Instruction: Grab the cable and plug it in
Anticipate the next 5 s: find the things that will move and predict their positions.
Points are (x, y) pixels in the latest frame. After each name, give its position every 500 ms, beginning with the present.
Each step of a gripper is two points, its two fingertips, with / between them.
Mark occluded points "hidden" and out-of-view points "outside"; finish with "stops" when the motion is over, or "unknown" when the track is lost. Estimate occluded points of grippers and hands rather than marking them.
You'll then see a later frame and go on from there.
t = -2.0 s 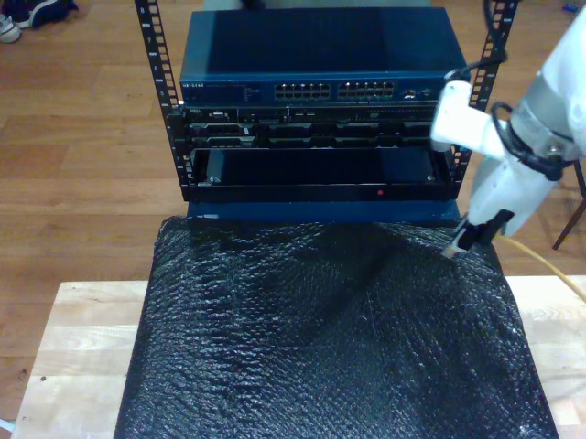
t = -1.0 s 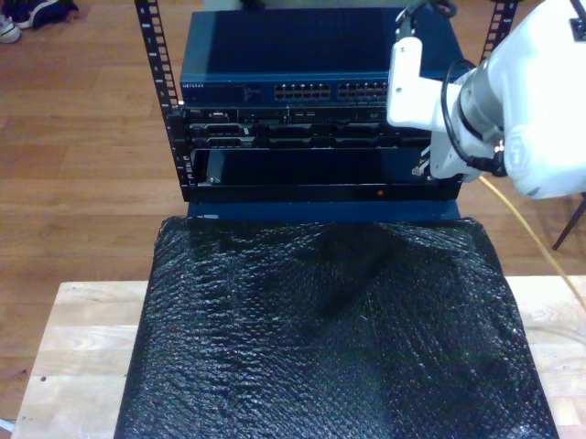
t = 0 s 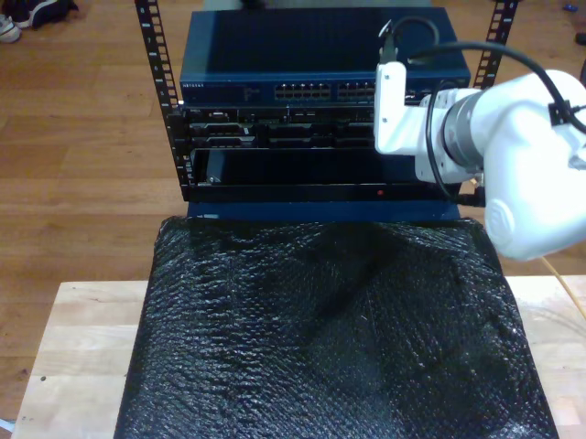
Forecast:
yellow ethernet cable: (511, 221) (507, 246) (506, 247) (506, 244) (506, 245) (508, 258) (507, 256) (506, 249) (507, 250) (510, 254) (509, 257)
robot gripper: (401, 139)/(407, 147) (395, 152)/(400, 160) (386, 144)/(392, 152) (380, 133)/(385, 140) (375, 125)/(378, 132) (366, 109)/(370, 116) (368, 98)/(370, 106) (381, 83)/(382, 91) (393, 81)/(393, 89) (405, 88)/(404, 96) (402, 96)/(401, 103)

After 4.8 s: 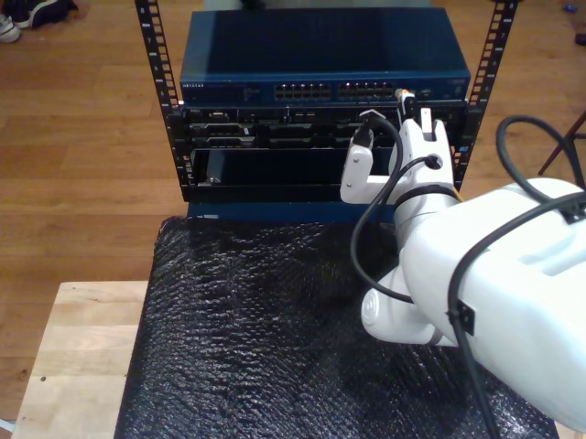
robot gripper: (406, 93)/(405, 101) (397, 99)/(396, 106) (392, 98)/(392, 105) (398, 96)/(397, 103) (401, 95)/(400, 102) (400, 91)/(399, 99) (398, 90)/(398, 97) stops

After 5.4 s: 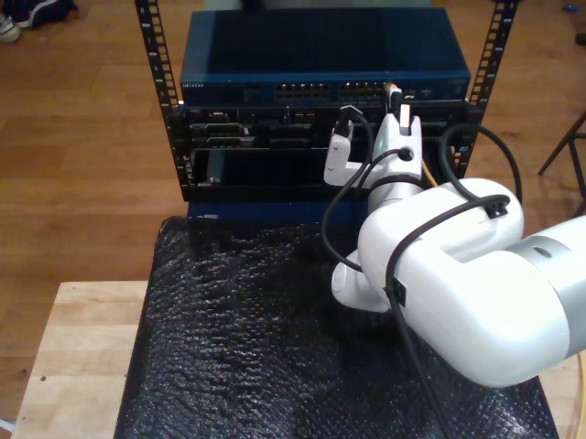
robot gripper: (394, 88)/(393, 95) (394, 88)/(393, 95) (392, 87)/(392, 94) (390, 85)/(390, 93) (391, 83)/(391, 94) (394, 80)/(393, 98) (395, 78)/(394, 101) (405, 68)/(404, 90) (443, 70)/(443, 92) outside outside

